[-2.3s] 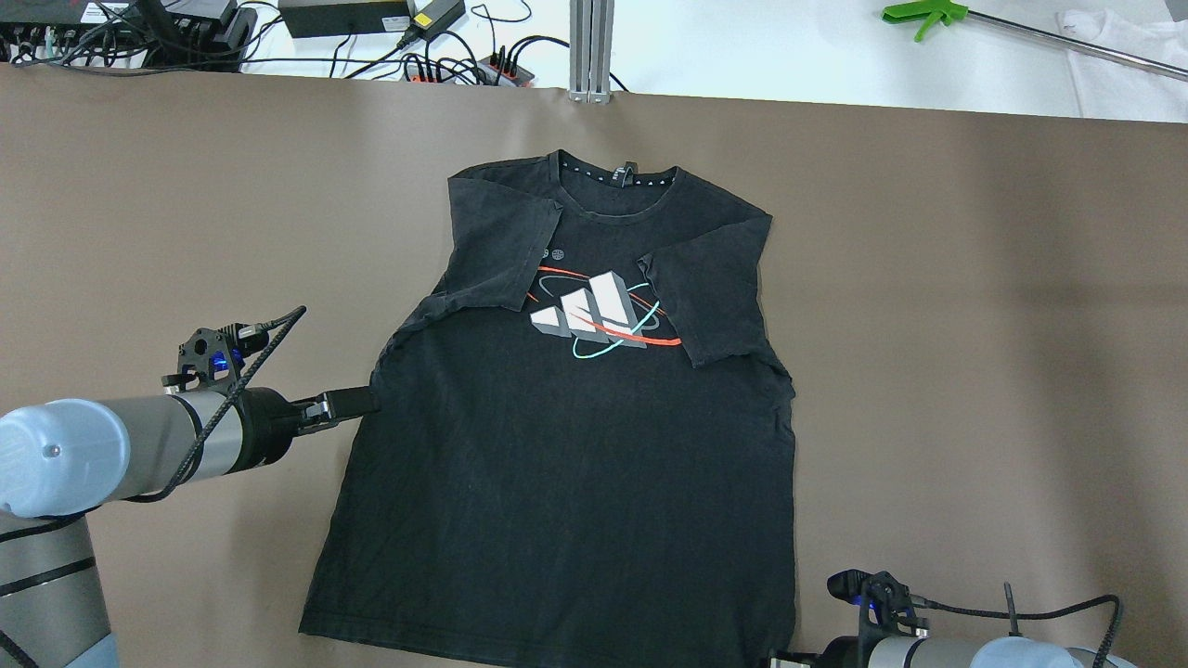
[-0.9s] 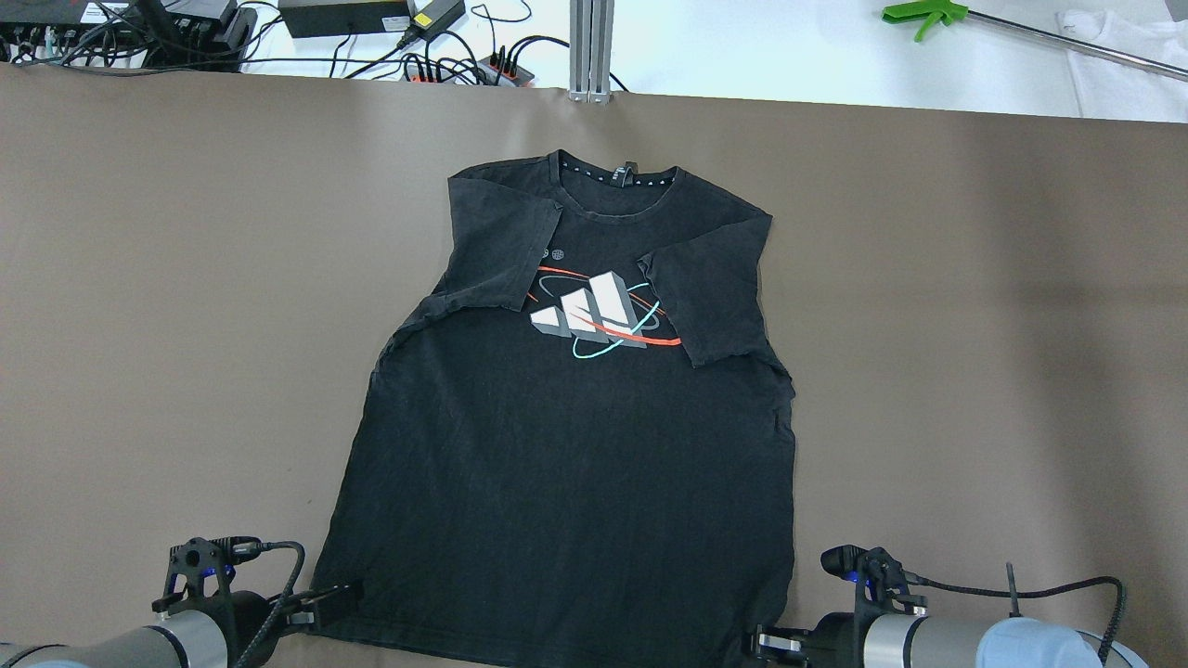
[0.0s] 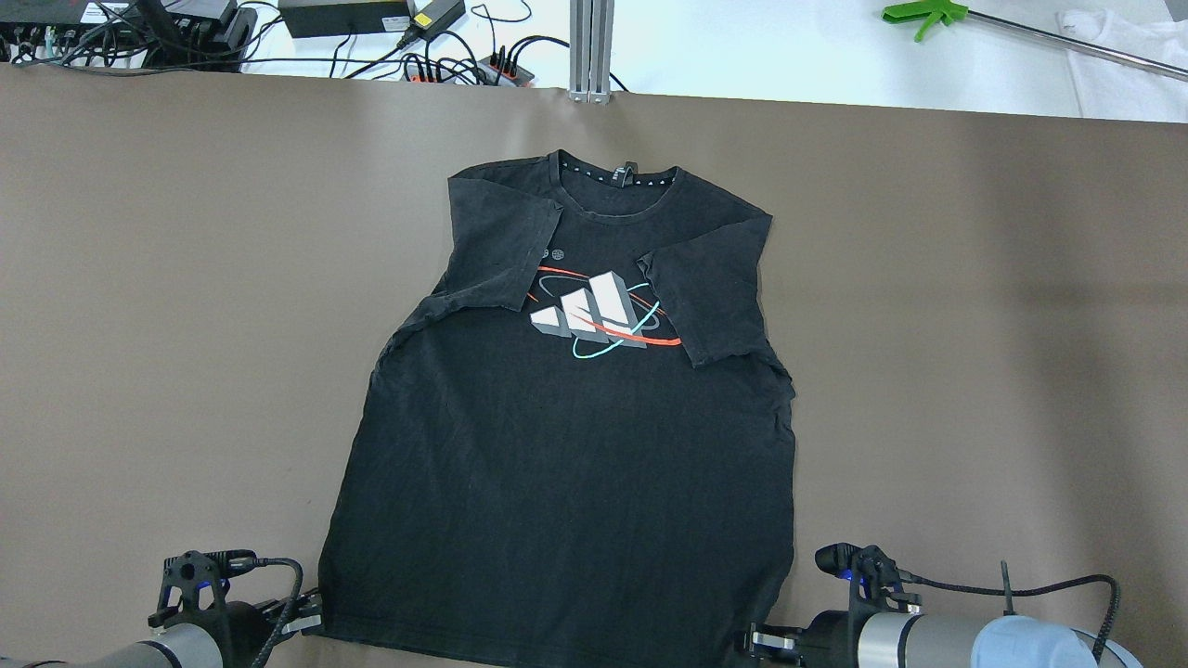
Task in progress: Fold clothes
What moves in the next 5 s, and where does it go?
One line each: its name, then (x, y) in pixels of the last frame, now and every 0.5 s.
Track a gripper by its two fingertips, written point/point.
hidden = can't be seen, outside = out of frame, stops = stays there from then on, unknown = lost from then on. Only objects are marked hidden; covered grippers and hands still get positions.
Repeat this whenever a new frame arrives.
black T-shirt: (577, 434) (579, 435) (579, 447) (575, 462) (575, 461) (590, 400) (590, 385) (586, 370) (585, 358) (584, 345) (583, 341)
robot's left gripper: (322, 594)/(330, 593) (344, 598)/(345, 598) (337, 597)/(339, 596) (315, 652)/(317, 652) (314, 549)/(316, 549) (343, 416)/(344, 416) (337, 335)/(338, 334) (340, 299)/(341, 298) (347, 269)/(349, 268) (348, 239)/(350, 238) (358, 231)/(359, 231)
robot's right gripper: (740, 641)/(741, 641) (739, 634)/(741, 635) (766, 663)/(767, 664) outside (780, 557)/(781, 558) (793, 439)/(794, 440) (811, 372)/(812, 372) (802, 325)/(803, 326) (801, 272)/(802, 272) (797, 244)/(798, 244) (810, 228)/(811, 229)

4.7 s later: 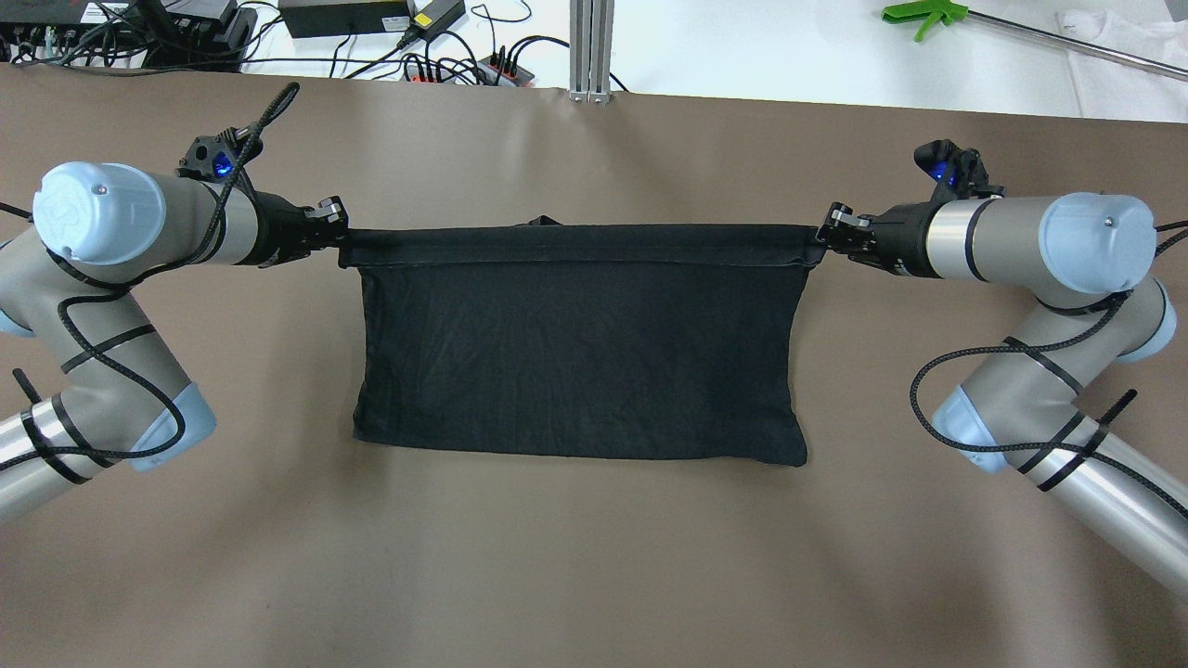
black T-shirt: (583, 340) (583, 342) (583, 344) (583, 345) (583, 345) (583, 345) (583, 345) (583, 345) (583, 345) (581, 345) (578, 389)
robot's left gripper: (345, 238)/(347, 237) (380, 221)/(381, 220) (401, 215)/(402, 214) (387, 235)/(422, 215) (377, 232)/(432, 201) (377, 225)/(432, 194) (380, 221)/(435, 189) (380, 216)/(435, 184) (378, 216)/(433, 185) stops
robot's right gripper: (809, 235)/(810, 236) (801, 221)/(802, 222) (780, 216)/(783, 219) (770, 211)/(805, 236) (754, 282)/(799, 312) (754, 367)/(805, 398) (788, 402)/(839, 433) (773, 431)/(822, 456) (773, 443)/(798, 454) (773, 450)/(774, 451) (731, 528)/(733, 529)

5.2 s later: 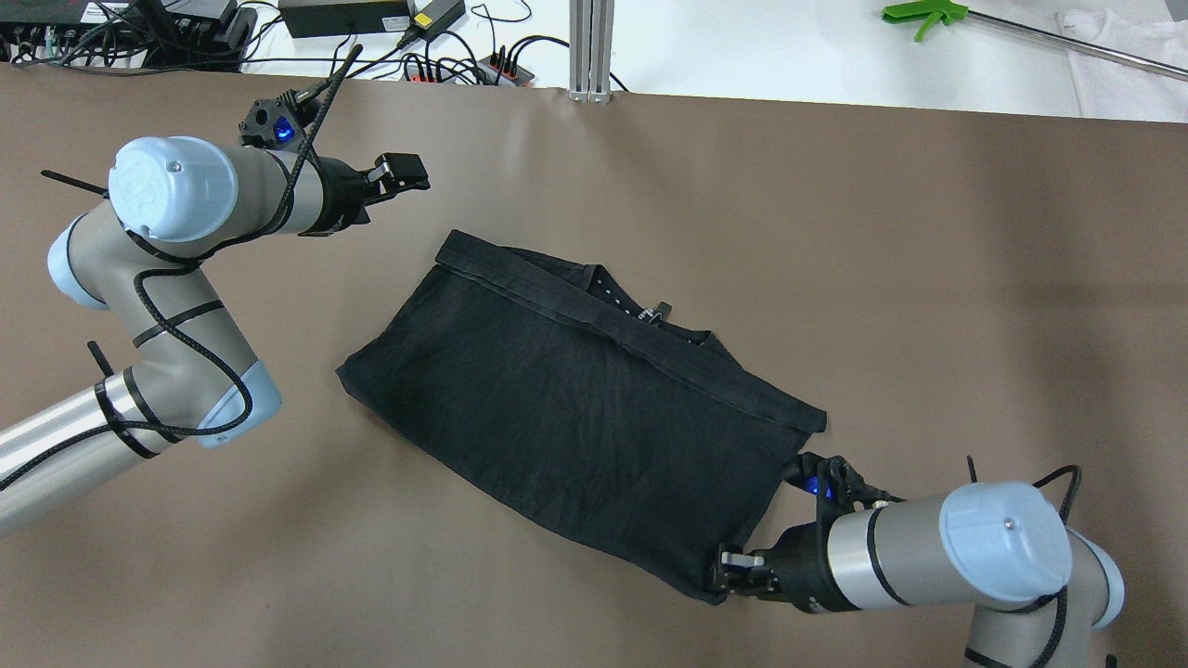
black T-shirt: (577, 408) (587, 466) (587, 469) (587, 469) (587, 469) (587, 469) (587, 469) (588, 468) (590, 444) (587, 410) (582, 378)
robot's left gripper: (369, 214)/(424, 182) (363, 219)/(418, 188) (361, 228)/(416, 198) (357, 306)/(412, 279) (328, 390)/(383, 369) (334, 412)/(389, 394) (352, 409)/(397, 394) (385, 399)/(391, 397) (408, 326)/(412, 324) (464, 219)/(468, 218) (507, 181)/(511, 180)
robot's right gripper: (710, 581)/(712, 581) (676, 666)/(680, 666) (670, 636)/(713, 645) (679, 537)/(739, 556) (687, 478)/(746, 499) (689, 469)/(748, 491) (690, 468)/(748, 490) (692, 467)/(750, 489) (693, 465)/(751, 487) (693, 464)/(752, 486) (696, 455)/(754, 478)

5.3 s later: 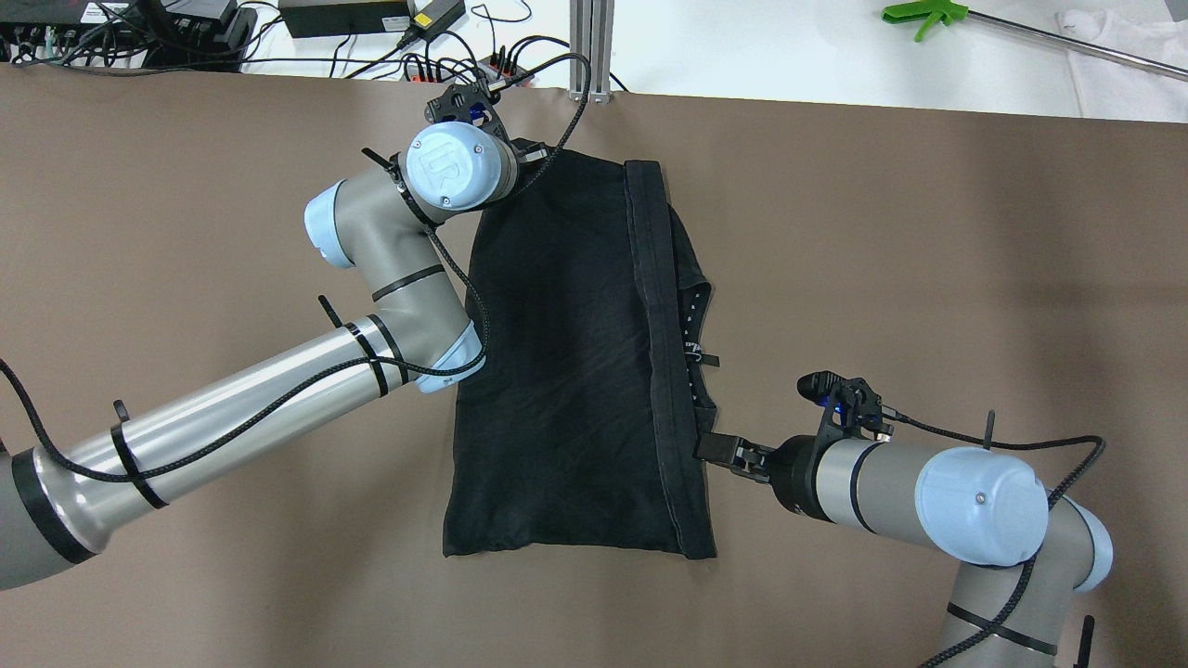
robot's left gripper: (510, 174)/(515, 172) (503, 146)/(548, 128) (450, 149)/(511, 130) (356, 184)/(418, 170) (341, 181)/(403, 165) (338, 179)/(400, 164) (338, 176)/(400, 161) stops
robot's right gripper: (699, 449)/(757, 472) (684, 437)/(745, 456) (668, 397)/(735, 402) (646, 326)/(712, 325) (621, 299)/(683, 294) (624, 303)/(683, 297) (638, 305)/(696, 298) (688, 287)/(746, 277) (771, 259)/(828, 243) (752, 227)/(811, 213) (703, 244)/(763, 237)

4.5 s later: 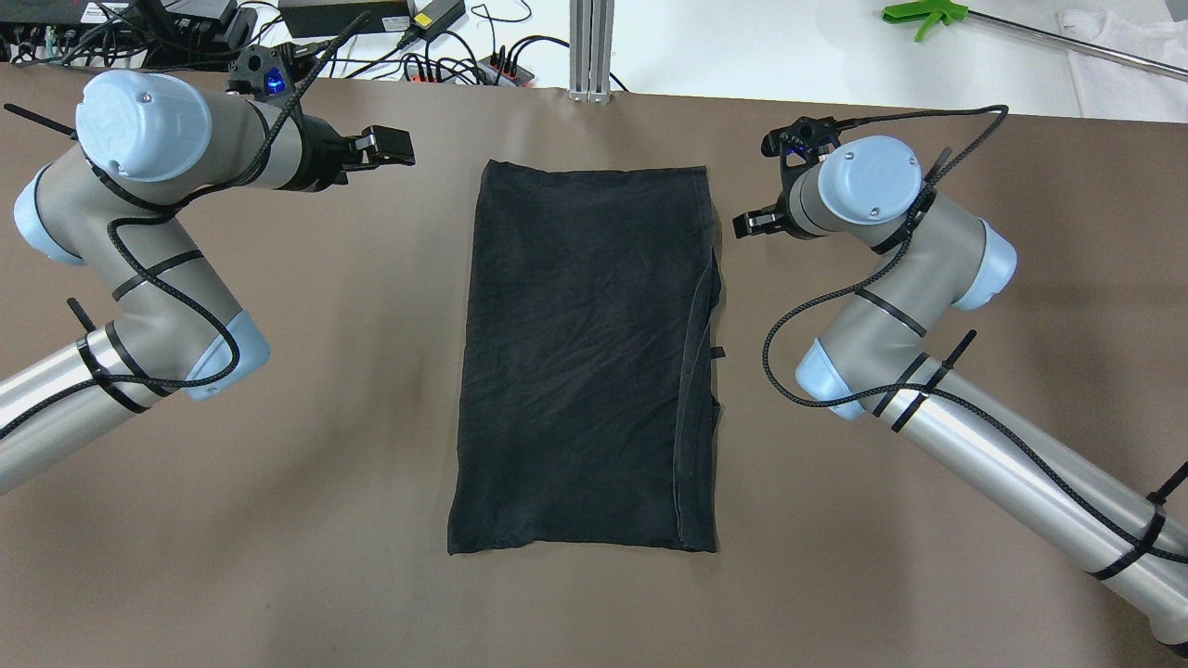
black T-shirt: (588, 360) (589, 360) (599, 361) (610, 362) (625, 362) (627, 362) stops
robot's left gripper: (348, 175)/(410, 158) (348, 177)/(409, 159) (350, 178)/(412, 161) (357, 176)/(418, 158) (355, 173)/(417, 155) (350, 174)/(411, 156) (346, 176)/(408, 158) (348, 178)/(409, 159) (359, 182)/(421, 164) (374, 191)/(435, 173) (376, 190)/(438, 172)
robot's right gripper: (751, 227)/(810, 213) (702, 245)/(762, 238) (681, 306)/(739, 304) (710, 327)/(768, 322) (745, 331)/(803, 322) (767, 345)/(826, 336) (765, 346)/(825, 335) (715, 373)/(775, 368) (717, 402)/(777, 398) (753, 410)/(814, 405) (763, 413)/(826, 408)

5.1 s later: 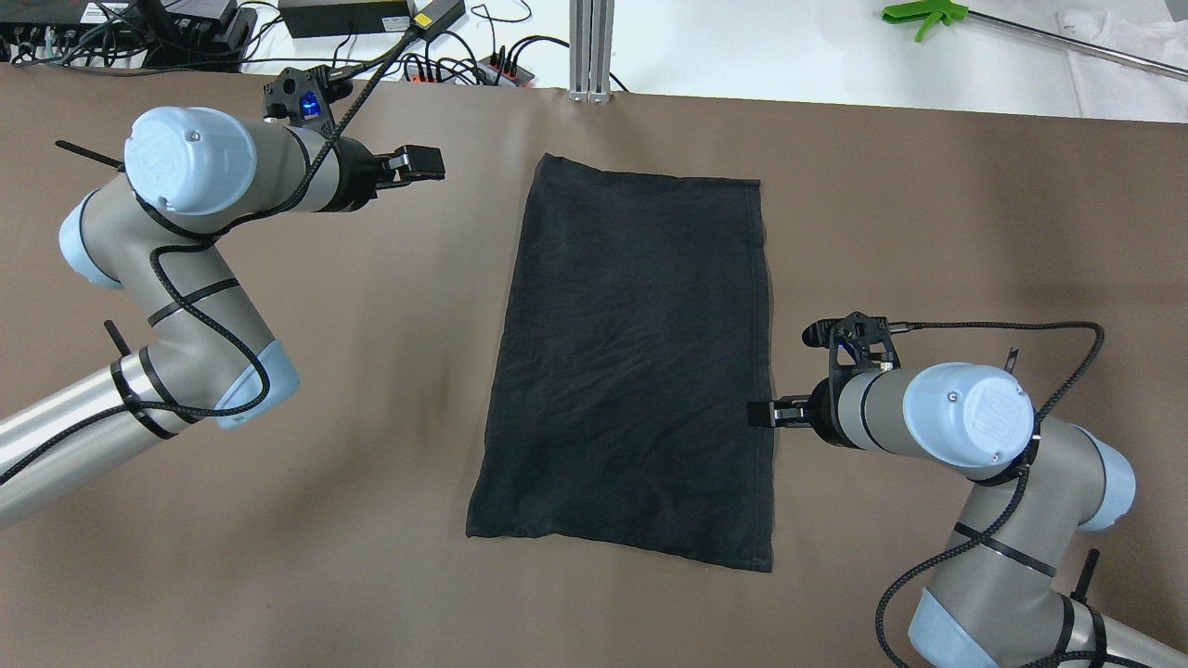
robot's left gripper: (377, 189)/(439, 171) (379, 187)/(441, 169) (380, 186)/(442, 167) (382, 183)/(443, 165) (383, 181)/(445, 162) (383, 182)/(444, 164) (383, 183)/(444, 164) (397, 191)/(457, 168) (429, 291)/(485, 258) (432, 412)/(487, 379) (421, 472)/(475, 445)
robot's right gripper: (757, 410)/(820, 406) (721, 409)/(782, 425) (682, 451)/(739, 476) (682, 474)/(736, 502) (673, 493)/(727, 518) (645, 487)/(680, 507) (652, 486)/(655, 488) stops

